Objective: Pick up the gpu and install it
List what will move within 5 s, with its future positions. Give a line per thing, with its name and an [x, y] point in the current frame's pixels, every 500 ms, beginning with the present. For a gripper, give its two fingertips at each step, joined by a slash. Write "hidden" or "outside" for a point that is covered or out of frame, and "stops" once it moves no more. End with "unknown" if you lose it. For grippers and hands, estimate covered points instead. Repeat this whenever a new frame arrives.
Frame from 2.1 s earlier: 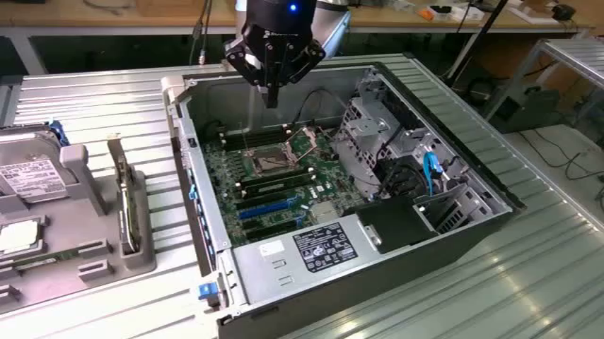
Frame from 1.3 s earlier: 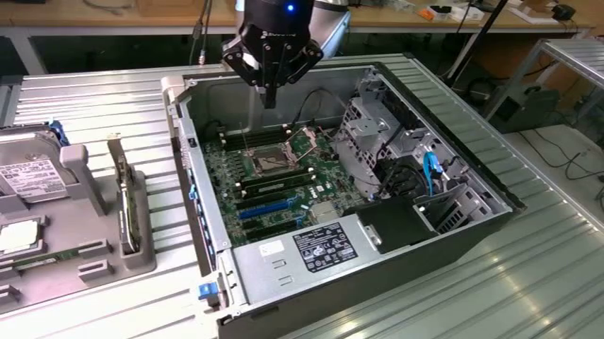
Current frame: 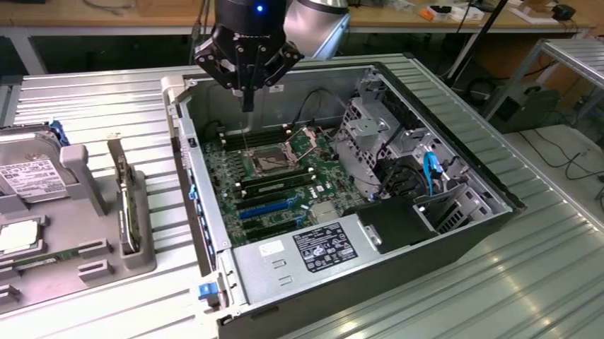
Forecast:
gripper: [247, 106]/[247, 106] [241, 107]/[240, 107] [235, 108]/[235, 108] [232, 108]/[231, 108] [231, 108]/[231, 108] [231, 108]/[231, 108] [231, 108]/[230, 108] [226, 109]/[225, 109] [222, 110]/[221, 110] stops

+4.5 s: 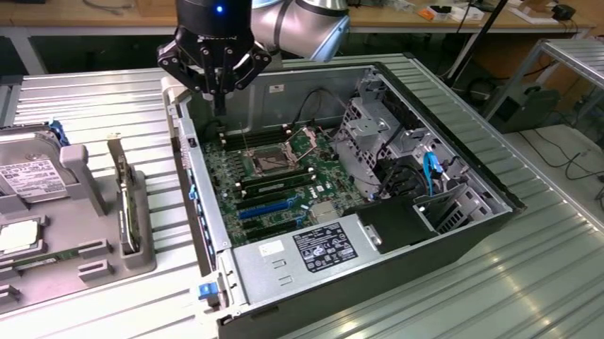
gripper: [219, 110]/[219, 110] [218, 110]/[218, 110] [218, 110]/[217, 110] [216, 110]/[215, 110] [211, 111]/[210, 111] [204, 112]/[204, 112] [199, 113]/[199, 113] [195, 113]/[195, 113] [190, 114]/[189, 114] [187, 114]/[187, 114] [184, 115]/[183, 115]

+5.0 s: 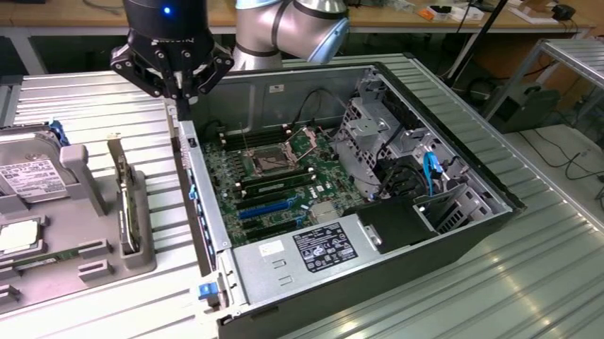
gripper: [184, 115]/[183, 115] [181, 115]/[180, 115] [176, 116]/[175, 116] [170, 117]/[169, 117] [166, 117]/[165, 117] [160, 118]/[160, 118] [155, 119]/[154, 119] [149, 120]/[148, 120] [145, 121]/[144, 121] [139, 122]/[138, 122] [135, 123]/[135, 123]

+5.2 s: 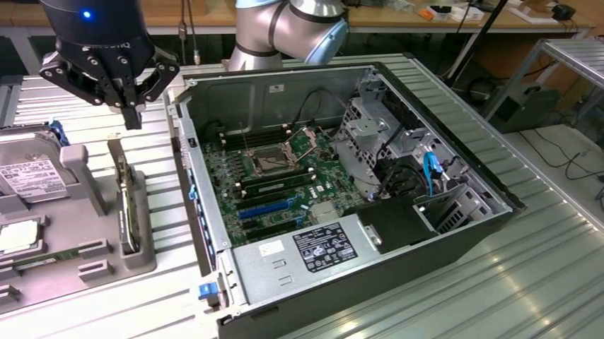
gripper: [133, 123]/[133, 123] [129, 124]/[129, 124] [125, 125]/[125, 125] [120, 126]/[120, 126] [116, 126]/[116, 126] [112, 127]/[111, 127] [107, 128]/[107, 128] [107, 128]/[106, 128] [107, 128]/[106, 128] [112, 128]/[102, 129] [125, 126]/[87, 129]

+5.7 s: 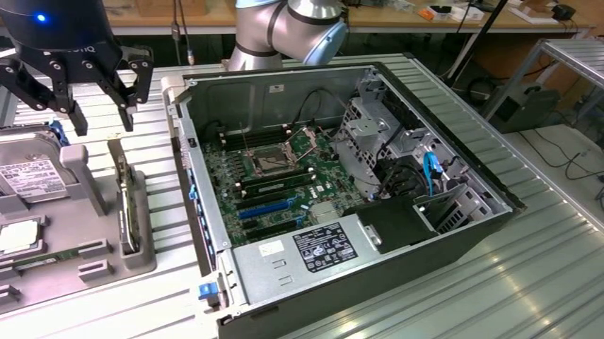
gripper: [127, 125]/[85, 129] [127, 128]/[86, 131] [129, 132]/[88, 136] [130, 136]/[90, 140] [131, 140]/[92, 144] [133, 144]/[94, 148] [134, 147]/[95, 151] [134, 148]/[96, 153] [135, 154]/[97, 158] [137, 161]/[98, 166] [138, 167]/[100, 172]

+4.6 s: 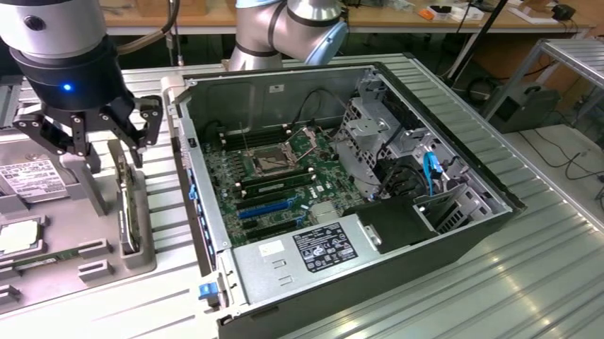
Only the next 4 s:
gripper: [137, 162]/[98, 167] [138, 168]/[100, 173] [139, 174]/[102, 179] [140, 175]/[102, 180] [140, 176]/[103, 181] [141, 179]/[104, 184] [141, 181]/[104, 186] [141, 181]/[105, 186] [144, 190]/[109, 195]

